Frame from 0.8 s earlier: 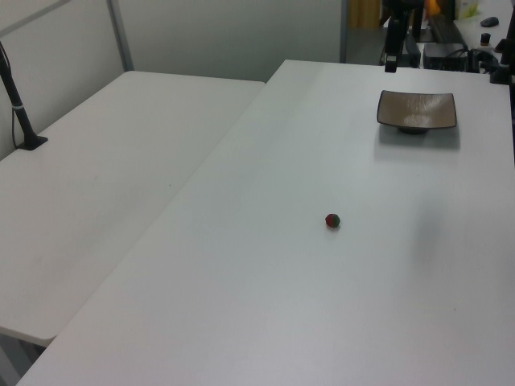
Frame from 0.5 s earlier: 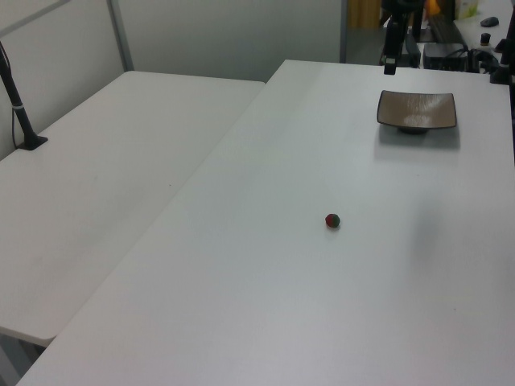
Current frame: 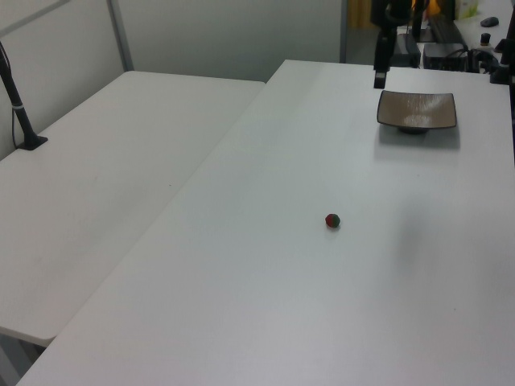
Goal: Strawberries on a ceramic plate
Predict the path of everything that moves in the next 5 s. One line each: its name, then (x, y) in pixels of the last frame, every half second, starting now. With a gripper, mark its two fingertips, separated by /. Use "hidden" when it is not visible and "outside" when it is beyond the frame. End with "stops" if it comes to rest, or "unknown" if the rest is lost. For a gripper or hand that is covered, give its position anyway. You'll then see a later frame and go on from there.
red strawberry with green top: (332, 220) (332, 220) (332, 220) (332, 220) (332, 220) (332, 220) (332, 219) (329, 209) (329, 168) (353, 106) (377, 71)
gripper: (384, 72)/(379, 88) (357, 106)/(354, 123) (340, 140)/(338, 159) (331, 171)/(329, 191) (328, 191)/(327, 213) (333, 203)/(333, 225) (335, 212)/(336, 229) (332, 214)/(332, 222) (328, 166)/(328, 174) (357, 104)/(356, 111) (381, 72)/(380, 77)

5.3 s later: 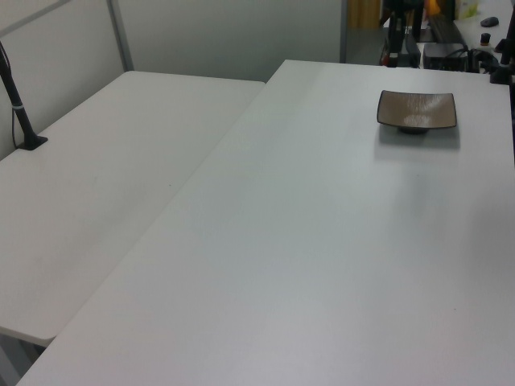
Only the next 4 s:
red strawberry with green top: (390, 60) (391, 71) (396, 95) (411, 106) (414, 111) (409, 117) stops
gripper: (392, 63)/(392, 67) (394, 71)/(395, 76) (398, 96)/(400, 101) (415, 105)/(418, 110) (419, 108)/(421, 113) (414, 100)/(419, 113) (428, 44)/(432, 55) (435, 22)/(432, 32) (411, 41)/(406, 53)

